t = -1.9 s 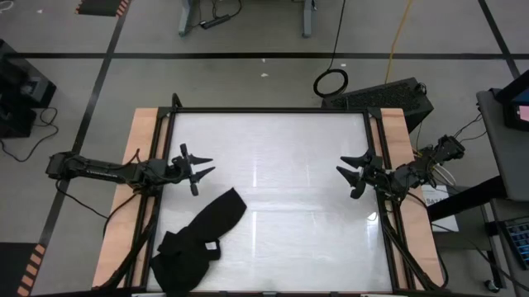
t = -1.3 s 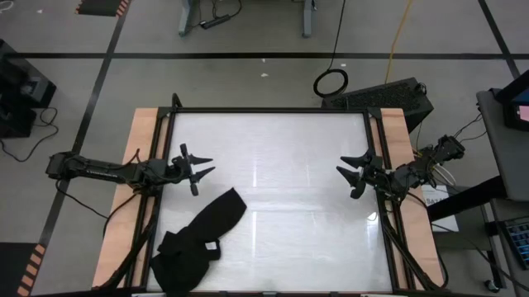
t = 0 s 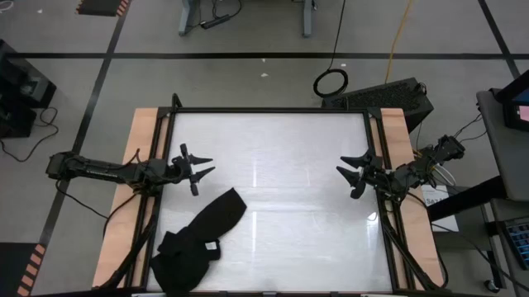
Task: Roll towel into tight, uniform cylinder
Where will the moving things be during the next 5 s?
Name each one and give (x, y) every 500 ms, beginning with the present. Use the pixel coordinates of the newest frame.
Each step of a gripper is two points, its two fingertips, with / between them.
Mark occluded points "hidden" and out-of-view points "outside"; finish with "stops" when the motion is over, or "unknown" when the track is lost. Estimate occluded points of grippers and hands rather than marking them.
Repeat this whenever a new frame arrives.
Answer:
robot's right gripper: (336, 167)/(340, 158) (336, 167)/(340, 158) (336, 167)/(340, 158) (336, 167)/(340, 158) (336, 167)/(340, 158) (338, 165)/(341, 157) (379, 123)/(376, 121) (367, 127)/(369, 117) (323, 182)/(324, 169) (321, 157)/(323, 141) (292, 168)/(292, 151)

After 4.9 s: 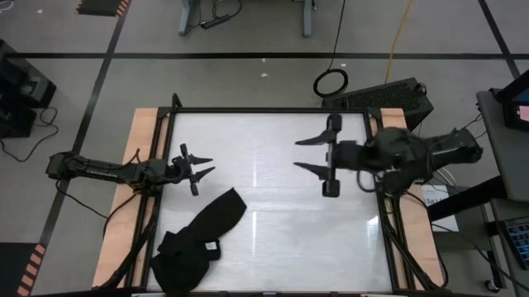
black towel: (196, 240) (196, 240) (196, 240) (196, 240) (196, 240) (196, 240) (196, 240) (197, 241) (205, 237) (219, 224) (233, 214)
robot's left gripper: (213, 160)/(215, 168) (213, 160)/(215, 168) (213, 160)/(215, 168) (213, 160)/(215, 168) (213, 160)/(215, 168) (213, 160)/(215, 168) (213, 160)/(215, 168) (213, 160)/(215, 168) (213, 158)/(215, 165) (203, 145)/(205, 153) (221, 165)/(221, 171)
robot's right gripper: (294, 162)/(295, 144) (283, 211)/(277, 198) (243, 213)/(239, 196) (245, 202)/(240, 187) (255, 215)/(250, 203) (241, 221)/(236, 210) (240, 213)/(236, 202) (242, 214)/(240, 209) (249, 200)/(249, 200) (257, 170)/(257, 170) (282, 173)/(282, 173)

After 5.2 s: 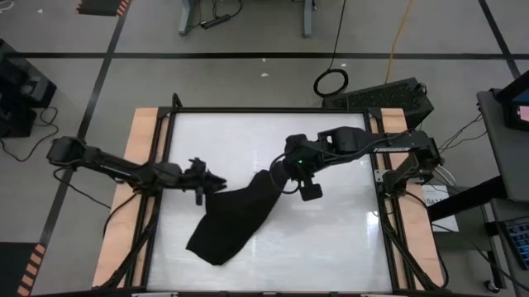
black towel: (237, 214) (238, 214) (239, 212) (240, 206) (251, 179) (274, 146) (285, 187) (282, 197) stops
robot's left gripper: (227, 182)/(227, 187) (218, 198)/(220, 204) (211, 193)/(213, 199) (217, 194)/(217, 194) (214, 155)/(214, 155) (206, 135)/(206, 135) (214, 166)/(214, 166) (233, 158)/(233, 158) (226, 163)/(227, 170) (260, 209)/(258, 218) (256, 232)/(254, 240)
robot's right gripper: (290, 174)/(290, 174) (293, 175)/(293, 175) (295, 176)/(295, 176) (299, 175)/(299, 175) (308, 147)/(308, 147) (336, 137)/(336, 137) (350, 177)/(350, 177) (331, 163)/(331, 162) (329, 170)/(331, 157) (319, 184)/(321, 169) (302, 175)/(307, 162)

